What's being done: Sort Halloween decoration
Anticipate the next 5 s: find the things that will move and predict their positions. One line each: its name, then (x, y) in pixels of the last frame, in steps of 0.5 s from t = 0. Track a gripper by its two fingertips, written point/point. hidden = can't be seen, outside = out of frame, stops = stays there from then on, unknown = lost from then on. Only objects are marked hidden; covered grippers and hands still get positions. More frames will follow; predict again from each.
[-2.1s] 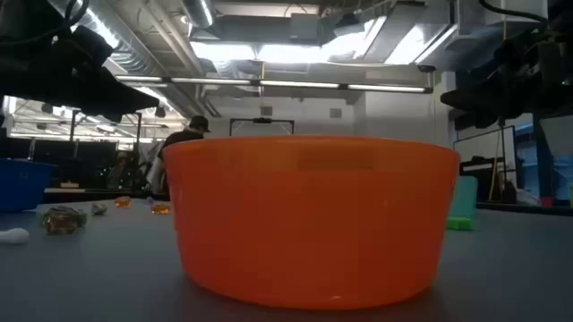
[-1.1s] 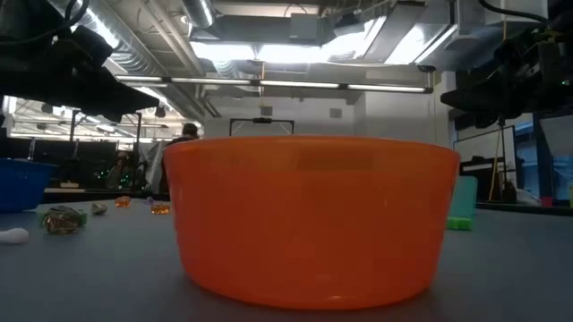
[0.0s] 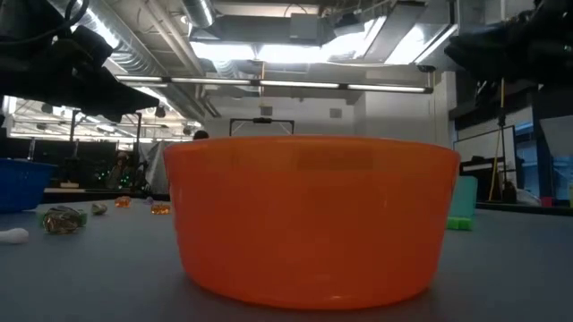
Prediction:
robot's right gripper: (449, 39)/(445, 49) (428, 2)/(421, 23) (391, 22)/(388, 38) (391, 88)/(388, 97) (403, 153)/(394, 155) (424, 183)/(411, 184) (432, 203)/(417, 203) (431, 219)/(416, 218) (429, 221)/(417, 220) (427, 221)/(419, 221) (406, 204)/(399, 204)

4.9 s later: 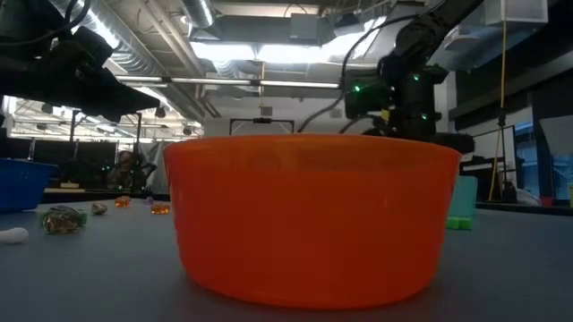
robot's left gripper: (159, 103)/(159, 103) (159, 103)/(159, 103) (159, 103)/(159, 103) (161, 94)/(161, 94) (161, 94)/(161, 94) (161, 52)/(161, 52) (173, 43)/(173, 35) (198, 77)/(203, 71) (163, 130)/(169, 126) (127, 173)/(133, 172) (125, 194)/(131, 193)
robot's right gripper: (419, 214)/(411, 214) (333, 152)/(329, 151) (277, 115)/(279, 113) (273, 151)/(275, 147) (275, 160)/(280, 152) (272, 147)/(278, 139) (304, 98)/(308, 93) (360, 106)/(359, 105) (382, 128)/(382, 127) (378, 124)/(377, 125) (378, 125)/(378, 126)

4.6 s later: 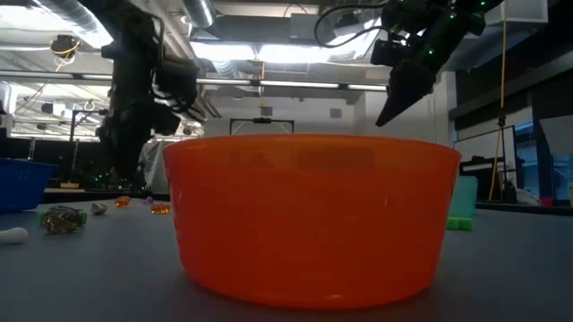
robot's left gripper: (123, 179)/(129, 178) (124, 197)/(130, 197) (122, 208)/(128, 208) (125, 209)/(128, 208) (125, 209)/(128, 209) (126, 209)/(127, 209) (165, 187)/(167, 186) (238, 141)/(239, 140) (250, 115)/(252, 114) (265, 154)/(266, 153) (260, 167)/(264, 167)

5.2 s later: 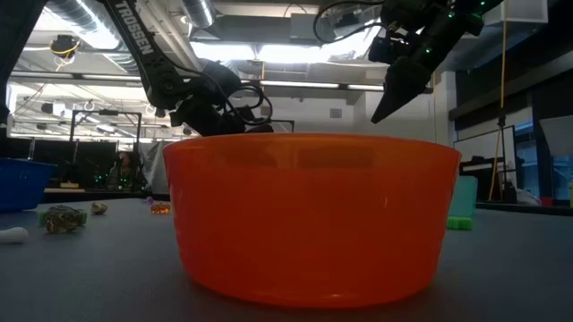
robot's left gripper: (261, 165)/(266, 164) (260, 164)/(267, 163) (267, 137)/(273, 136) (259, 97)/(264, 95) (243, 102)/(248, 99) stops
robot's right gripper: (372, 121)/(373, 122) (372, 121)/(373, 122) (370, 119)/(370, 120) (338, 115)/(342, 116) (333, 161)/(337, 161) (325, 195)/(328, 192) (327, 209)/(331, 206) (328, 209)/(330, 207) (328, 208)/(329, 207) (328, 185)/(329, 185) (344, 148)/(344, 149)

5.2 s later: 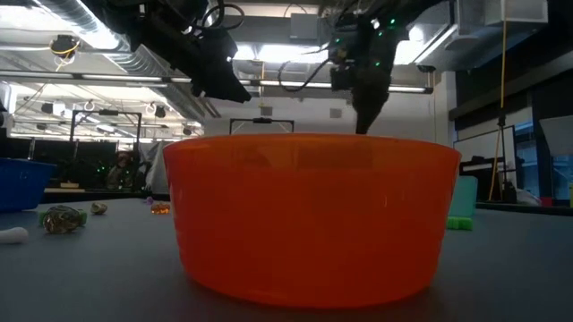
robot's left gripper: (247, 100)/(251, 98) (247, 100)/(251, 98) (244, 102)/(248, 100) (244, 101)/(248, 99) (237, 102)/(242, 100) (231, 140)/(236, 138) (212, 166)/(218, 164) (208, 173)/(215, 171) (203, 194)/(210, 193) (196, 202)/(203, 201) (198, 201)/(205, 200)
robot's right gripper: (359, 136)/(359, 138) (412, 165)/(412, 165) (412, 167)/(412, 166) (410, 166)/(411, 166) stops

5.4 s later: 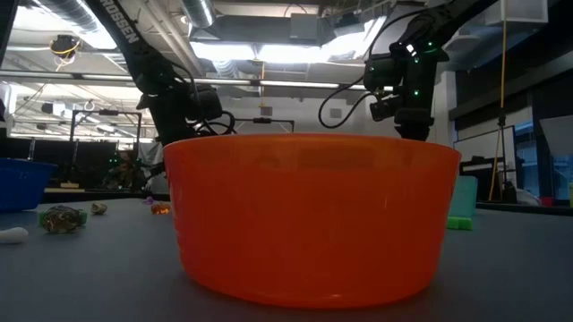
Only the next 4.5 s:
robot's left gripper: (200, 201)/(203, 201) (200, 201)/(203, 200) (212, 188)/(215, 186) (261, 142)/(263, 140) (304, 75)/(306, 72) (358, 93)/(361, 91) (396, 122)/(399, 120) (396, 136)/(404, 131) (391, 139)/(401, 132) (379, 127)/(385, 117)
robot's right gripper: (406, 166)/(408, 166) (406, 166)/(408, 166) (409, 167)/(411, 165) (405, 159)/(407, 157) (379, 120)/(384, 120) (372, 86)/(377, 88) (372, 77)/(377, 80) (373, 78)/(379, 80) (377, 79)/(382, 82) (379, 80)/(384, 82)

